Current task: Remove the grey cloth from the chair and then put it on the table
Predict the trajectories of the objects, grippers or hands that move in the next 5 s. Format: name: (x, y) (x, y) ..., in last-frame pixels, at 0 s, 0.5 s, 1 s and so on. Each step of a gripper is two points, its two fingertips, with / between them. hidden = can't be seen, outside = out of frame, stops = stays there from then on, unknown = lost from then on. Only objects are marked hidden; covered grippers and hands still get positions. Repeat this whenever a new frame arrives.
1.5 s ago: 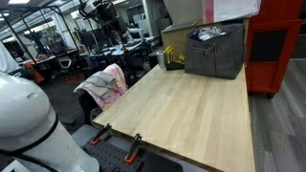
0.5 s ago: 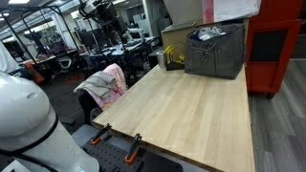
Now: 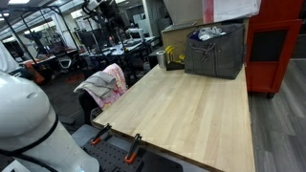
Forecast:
gripper: (129, 39)/(119, 42) (129, 32)/(119, 35) (122, 32)/(112, 35) (112, 37)/(102, 40) (107, 43)/(97, 46) (104, 52)/(94, 55) (99, 62)/(90, 63) (93, 67)/(87, 68) (94, 67)/(88, 67) (94, 72)/(90, 71) (94, 76)/(92, 75)

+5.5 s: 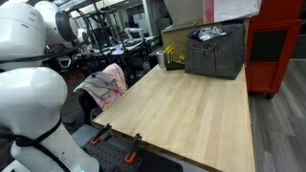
grey cloth: (98, 85) (97, 83) (97, 80) (95, 78) (95, 81) (98, 84) stops
gripper: (94, 77)/(93, 77) (92, 72)/(92, 72) (97, 68)/(96, 68) (93, 66)/(93, 65) (82, 62)/(82, 62) (80, 62)/(80, 62) (79, 69)/(78, 68) (87, 76)/(86, 74) (91, 77)/(90, 76) (90, 76)/(90, 75) (91, 69)/(91, 69)

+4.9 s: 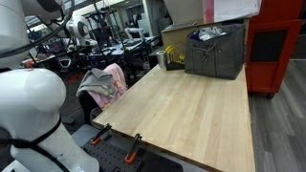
grey cloth: (97, 83) (100, 83) (109, 85) (121, 91) (122, 96) (121, 100) (126, 97) (131, 101) (136, 106) stops
gripper: (90, 70)/(90, 70) (101, 67)/(101, 67) (112, 71)/(112, 71) (118, 76)/(118, 76) (115, 83)/(115, 83) (116, 84)/(116, 84) (121, 76)/(121, 76) (121, 75)/(123, 74) (94, 79)/(102, 74) (93, 82)/(99, 77) (93, 83)/(100, 78)

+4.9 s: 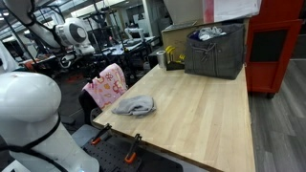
grey cloth: (136, 106) (136, 106) (136, 106) (136, 106) (136, 106) (137, 105) (141, 104) (146, 103) (150, 102) (148, 102) (147, 102)
gripper: (92, 83)/(99, 78) (110, 86)/(119, 81) (124, 97)/(133, 93) (134, 99)/(137, 98) (140, 102)/(141, 102) (146, 99)/(146, 99) (160, 95)/(160, 95) (170, 93)/(170, 93) (171, 92)/(172, 92) (147, 92)/(153, 88) (124, 84)/(135, 79)

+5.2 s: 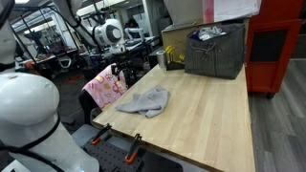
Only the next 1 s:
gripper: (120, 81)/(131, 76) (113, 75)/(124, 72) (98, 69)/(110, 67)

